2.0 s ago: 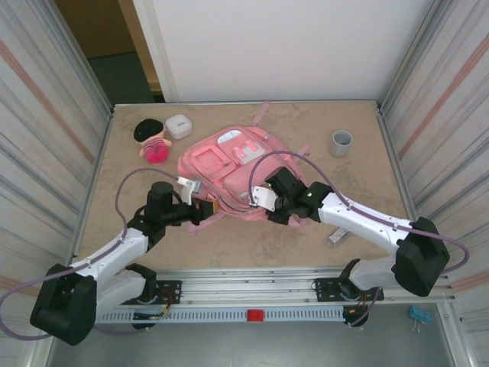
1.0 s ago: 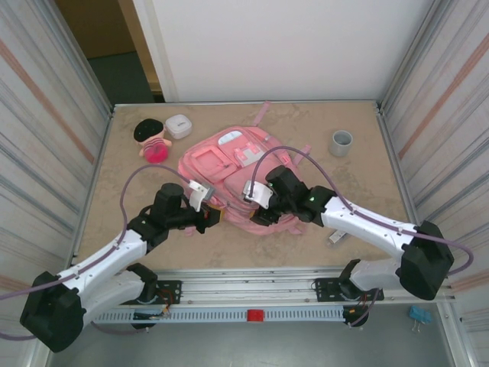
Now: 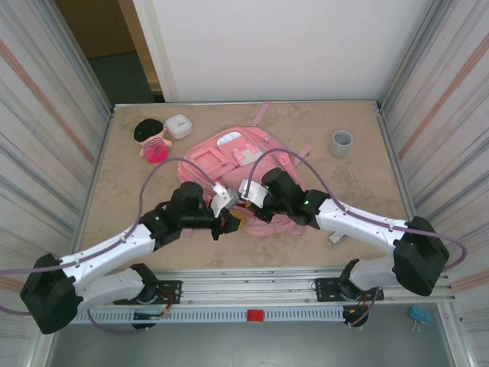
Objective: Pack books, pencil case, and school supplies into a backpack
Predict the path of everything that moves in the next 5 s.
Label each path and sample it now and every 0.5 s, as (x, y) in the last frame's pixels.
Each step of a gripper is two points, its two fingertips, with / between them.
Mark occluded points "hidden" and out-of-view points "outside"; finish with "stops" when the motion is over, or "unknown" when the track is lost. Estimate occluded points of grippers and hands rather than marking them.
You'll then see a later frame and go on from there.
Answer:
pink backpack: (241, 177) (242, 180) (242, 180) (242, 180) (242, 181) (242, 181) (242, 181) (242, 181) (242, 181) (232, 185) (231, 184)
robot's left gripper: (245, 219)/(245, 220) (211, 198)/(221, 204) (225, 207)/(232, 213) (234, 207)/(237, 209) (240, 211)/(241, 211) (244, 216)/(244, 216) (244, 220)/(244, 220) (242, 220)/(242, 220) (239, 220)/(239, 221) (245, 230)/(245, 230) (244, 224)/(253, 237)
robot's right gripper: (247, 203)/(247, 201) (253, 200)/(254, 198) (253, 203)/(253, 201) (252, 202)/(252, 200) (251, 202)/(252, 201) (251, 206)/(260, 194) (262, 215)/(275, 221) (261, 200)/(268, 209) (276, 197)/(277, 199) (264, 198)/(264, 199) (261, 191)/(262, 191)

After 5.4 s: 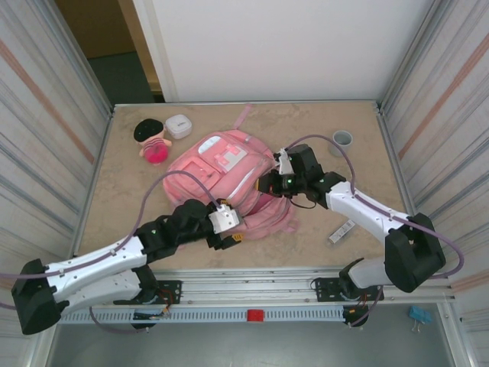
robot's left gripper: (232, 208)/(242, 232) (231, 206)/(238, 226) (222, 201)/(231, 220) (225, 201)/(232, 216) (235, 211)/(236, 213) (239, 208)/(240, 209) (241, 208)/(242, 209) (239, 206)/(239, 207) (238, 202)/(239, 204) (236, 205)/(237, 206) (205, 198)/(222, 203)
robot's right gripper: (255, 187)/(256, 187) (255, 184)/(256, 185) (253, 185)/(254, 185) (251, 185)/(252, 185) (259, 187)/(269, 188) (256, 224)/(267, 220) (244, 219)/(255, 215) (253, 210)/(254, 209) (258, 203)/(259, 202) (273, 196)/(274, 196) (273, 205)/(273, 205)

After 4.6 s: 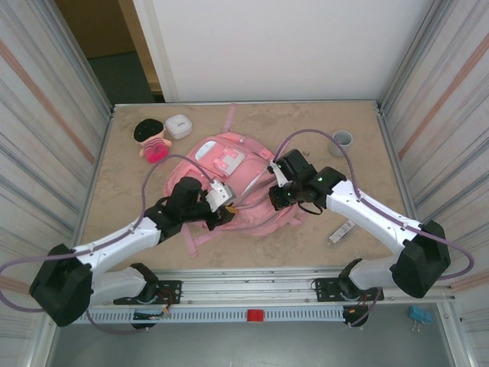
pink backpack: (230, 184) (230, 185) (234, 185) (238, 187) (240, 188) (239, 188) (239, 187) (238, 187) (238, 187) (238, 187) (234, 187)
robot's left gripper: (233, 203)/(236, 210) (198, 205)/(215, 205) (194, 209)/(208, 203) (198, 181)/(211, 173) (186, 185)/(197, 178) (189, 218)/(190, 207) (194, 225)/(193, 215) (200, 222)/(200, 213) (203, 217)/(203, 211) (203, 213)/(204, 212) (190, 207)/(190, 207)
robot's right gripper: (272, 197)/(273, 197) (272, 206)/(273, 206) (259, 223)/(260, 223) (226, 228)/(227, 227) (217, 224)/(218, 224) (215, 223)/(216, 222) (213, 222)/(214, 222) (212, 224)/(213, 223) (212, 225)/(213, 224) (216, 224)/(217, 224) (241, 211)/(242, 211)

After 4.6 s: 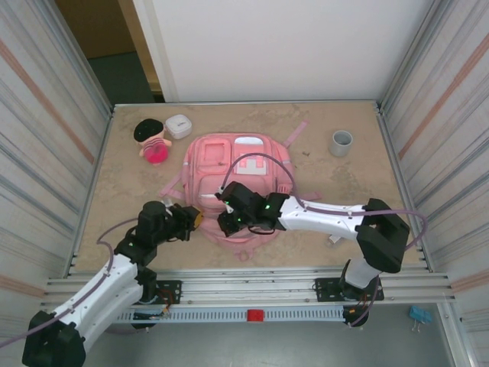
pink backpack: (238, 187) (233, 187) (227, 187) (225, 187) (225, 187) (225, 187) (231, 193) (232, 195) (233, 194) (249, 186) (253, 180)
robot's left gripper: (201, 211)/(201, 211) (188, 206)/(189, 206) (180, 205)/(184, 196) (212, 196)/(226, 206) (243, 201)/(249, 218) (250, 203)/(250, 204) (246, 208)/(246, 208) (243, 211)/(243, 211) (243, 211)/(244, 212) (248, 213)/(248, 213) (248, 209)/(249, 217)
robot's right gripper: (221, 223)/(221, 222) (250, 207)/(250, 207) (260, 204)/(261, 204) (261, 207)/(262, 207) (259, 208)/(260, 207) (260, 205)/(261, 205) (272, 194)/(273, 194) (273, 190)/(274, 190) (274, 187)/(275, 187) (289, 178)/(290, 178) (294, 169)/(296, 170)

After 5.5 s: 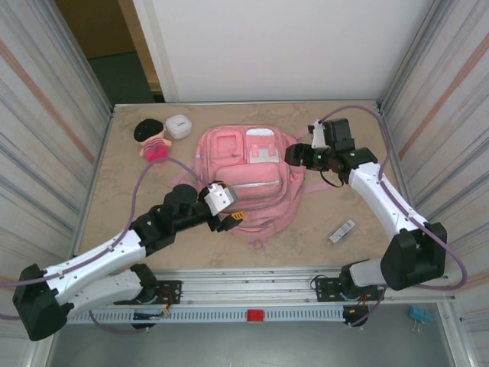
pink backpack: (249, 180) (249, 180) (249, 180) (248, 183) (245, 187) (244, 187) stops
robot's left gripper: (232, 189)/(244, 211) (233, 189)/(245, 212) (241, 186)/(247, 206) (235, 196)/(235, 197) (229, 196)/(229, 196) (229, 194)/(229, 195) (228, 193)/(229, 194) (226, 192)/(226, 193) (226, 190)/(226, 191) (225, 189)/(226, 190) (222, 187)/(222, 188)
robot's right gripper: (286, 155)/(302, 158) (280, 180)/(294, 183) (276, 180)/(290, 184) (277, 172)/(290, 172) (269, 175)/(278, 173) (264, 186)/(271, 182) (265, 189)/(271, 185) (263, 190)/(267, 187) (265, 195)/(268, 193) (262, 190)/(266, 188) (260, 191)/(261, 191)

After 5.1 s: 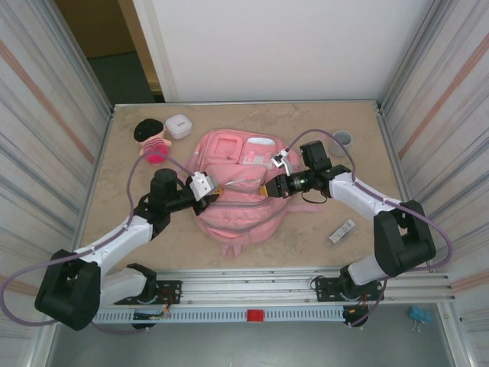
robot's right gripper: (260, 191)/(261, 191) (261, 191)/(262, 191) (264, 189)/(265, 189) (257, 191)/(262, 194) (258, 190)/(266, 192) (259, 200)/(272, 197) (252, 194)/(263, 192) (260, 193)/(263, 192) (259, 193)/(260, 192) (250, 194)/(250, 194) (265, 181)/(280, 178)

